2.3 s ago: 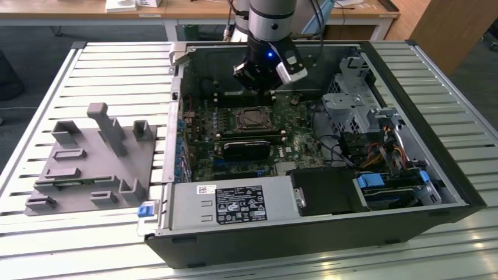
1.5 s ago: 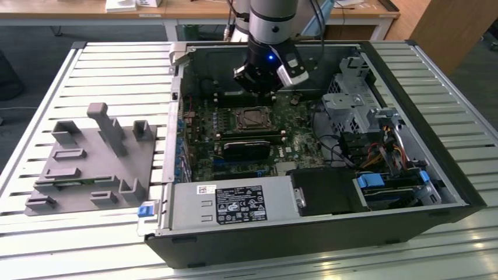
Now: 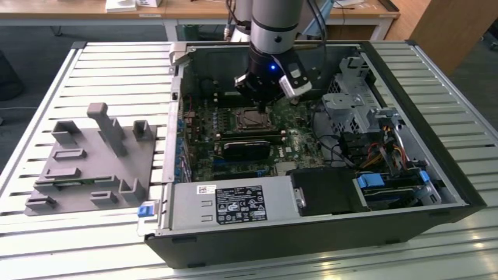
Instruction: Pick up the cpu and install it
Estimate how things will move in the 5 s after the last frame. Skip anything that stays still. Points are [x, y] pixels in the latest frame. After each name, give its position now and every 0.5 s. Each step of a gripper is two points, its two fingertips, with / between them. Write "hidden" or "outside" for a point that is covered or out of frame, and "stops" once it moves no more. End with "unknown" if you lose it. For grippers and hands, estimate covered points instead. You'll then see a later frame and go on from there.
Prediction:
gripper: [261, 121]/[261, 121] [262, 124]/[262, 124] [262, 127]/[262, 127] [263, 129]/[263, 129] [262, 131]/[262, 131] [258, 133]/[258, 133] [253, 134]/[253, 134] [249, 136]/[249, 136] [248, 138]/[247, 138] stops

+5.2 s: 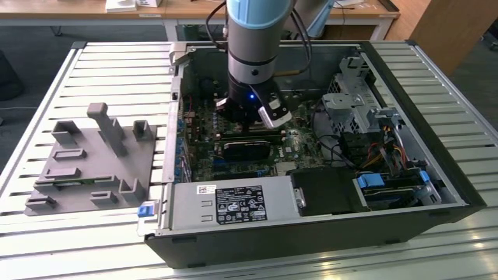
gripper: [246, 141]/[246, 141] [242, 140]/[242, 140] [241, 140]/[241, 140] [240, 140]/[240, 140] [239, 140]/[239, 140] [239, 140]/[239, 140] [238, 140]/[238, 140] [237, 140]/[237, 140] [237, 140]/[237, 140] [237, 136]/[237, 136] [237, 133]/[237, 133]

